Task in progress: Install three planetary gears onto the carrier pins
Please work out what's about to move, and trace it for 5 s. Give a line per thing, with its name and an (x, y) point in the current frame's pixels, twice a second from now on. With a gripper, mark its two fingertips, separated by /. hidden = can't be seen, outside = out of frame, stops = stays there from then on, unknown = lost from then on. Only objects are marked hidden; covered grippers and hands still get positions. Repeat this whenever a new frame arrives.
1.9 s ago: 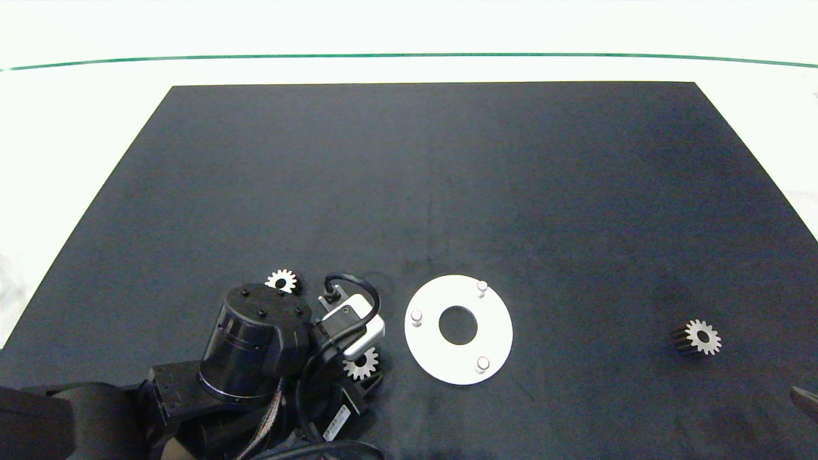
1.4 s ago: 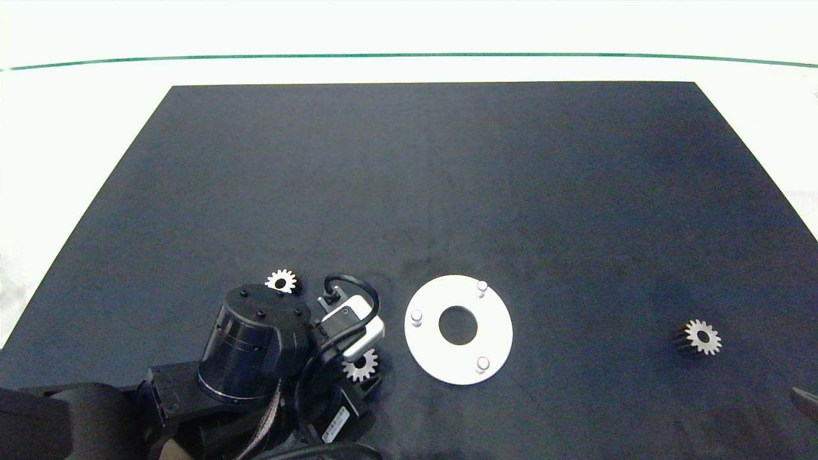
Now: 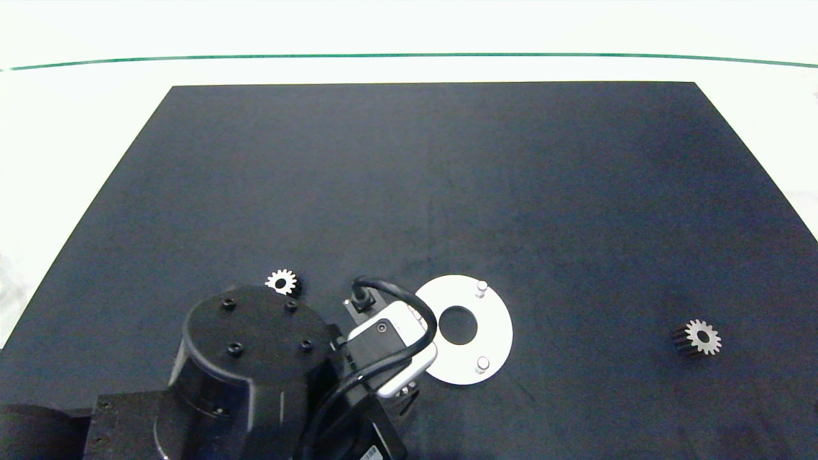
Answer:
small silver gear: (400, 379) hidden hidden hidden hidden hidden hidden hidden (483, 373) stops
robot's left gripper: (397, 356)/(408, 373) (429, 349)/(440, 365) (454, 345)/(465, 360) (474, 342)/(486, 356) (480, 342)/(492, 356) (481, 346)/(493, 359) (481, 353)/(493, 367) (458, 329)/(518, 400) (423, 318)/(481, 388) (295, 276)/(357, 331) (231, 276)/(302, 307)

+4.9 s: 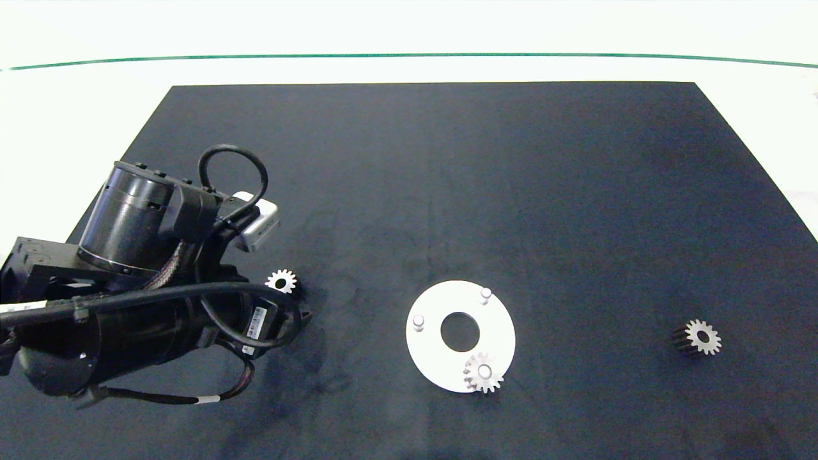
robot's left gripper: (232, 276)/(302, 310) (243, 276)/(315, 293) (232, 283)/(298, 292) (239, 284)/(304, 293) (245, 280)/(309, 289) (251, 278)/(309, 286) (257, 283)/(305, 290) (264, 288)/(302, 294) (271, 292)/(300, 297) (277, 294)/(296, 297) (281, 291)/(297, 294)

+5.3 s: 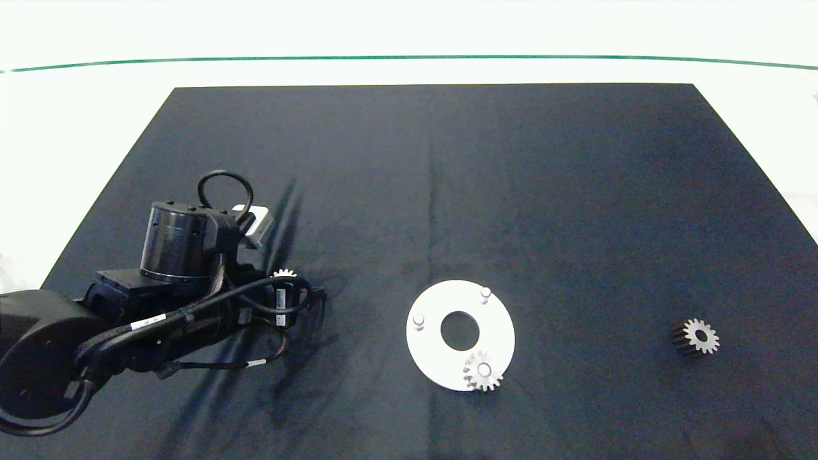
small silver gear: (285, 285) (283, 285) (282, 285) (282, 286) (282, 287) (282, 288) (276, 289) (307, 296) (350, 305) (393, 315) (412, 317)
robot's left gripper: (281, 285)/(297, 288) (278, 281)/(294, 283) (273, 277)/(289, 280) (272, 284)/(289, 288) (275, 287)/(286, 290) (279, 288)/(281, 288) (271, 288)/(273, 288) (284, 295)/(287, 295) (348, 296)/(350, 297) (390, 309)/(393, 310) (411, 312)/(413, 313)

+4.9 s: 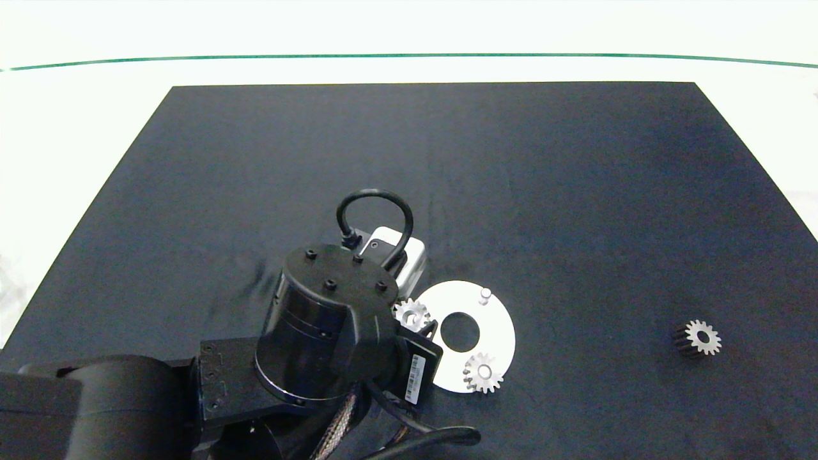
robot's left gripper: (410, 311)/(412, 312) (415, 311)/(417, 312) (415, 313)/(417, 314) (415, 313)/(417, 315) (414, 310)/(416, 311) (417, 318)/(419, 320) (384, 301)/(454, 339) (381, 294)/(452, 330) (307, 290)/(385, 324) (114, 287)/(215, 305) outside
robot's right gripper: outside outside outside outside outside outside outside outside outside (811, 402)/outside (782, 369)/outside

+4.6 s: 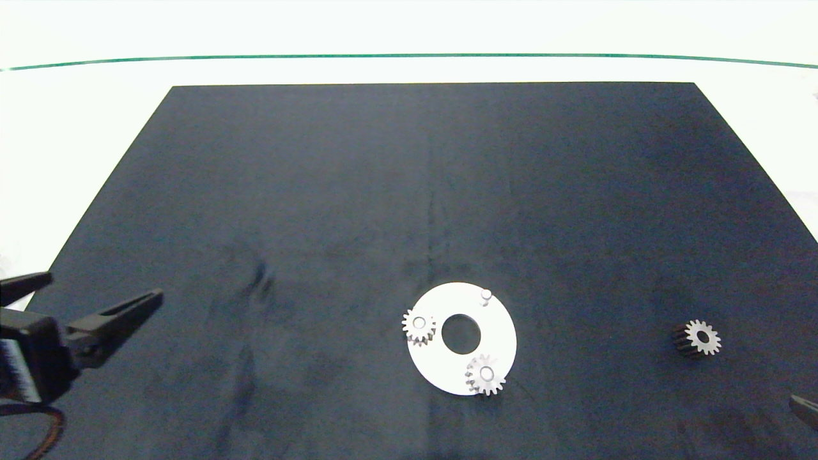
robot's left gripper: (53, 278)/(165, 293) outside outside outside outside outside outside outside outside outside outside
robot's right gripper: (803, 399)/outside (775, 367)/outside (729, 348)/(815, 347) (694, 338)/(772, 336) (675, 336)/(748, 334) (664, 337)/(735, 334) (668, 335)/(729, 333) (675, 333)/(726, 332) (679, 334)/(718, 333) (683, 335)/(711, 333) (689, 336)/(706, 335)

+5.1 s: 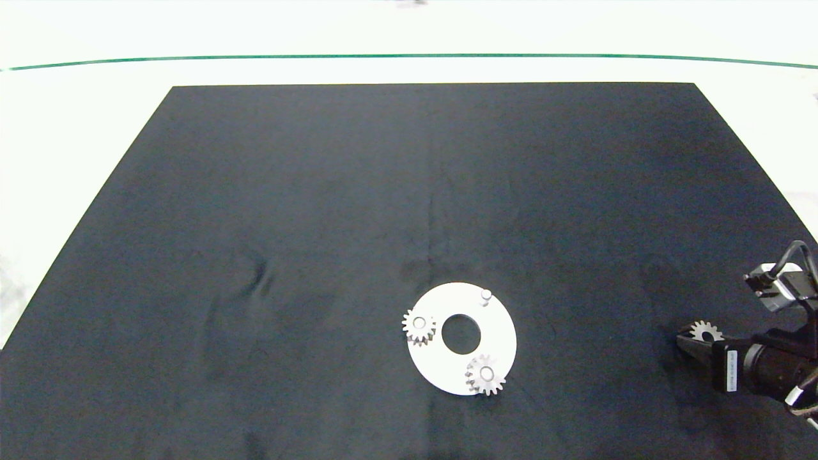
small silver gear: (703, 339) (712, 331) (721, 323) (652, 294) (565, 302) (543, 299) (520, 296) (499, 294) (492, 291) stops
robot's right gripper: (690, 337)/(706, 336) (697, 336)/(709, 334) (702, 320)/(715, 317) (633, 294)/(644, 289) (552, 302)/(562, 297) (519, 298)/(529, 293) (502, 293)/(512, 287) (489, 294)/(499, 289) (483, 293)/(493, 288) (459, 301)/(514, 273) (454, 302)/(514, 271)

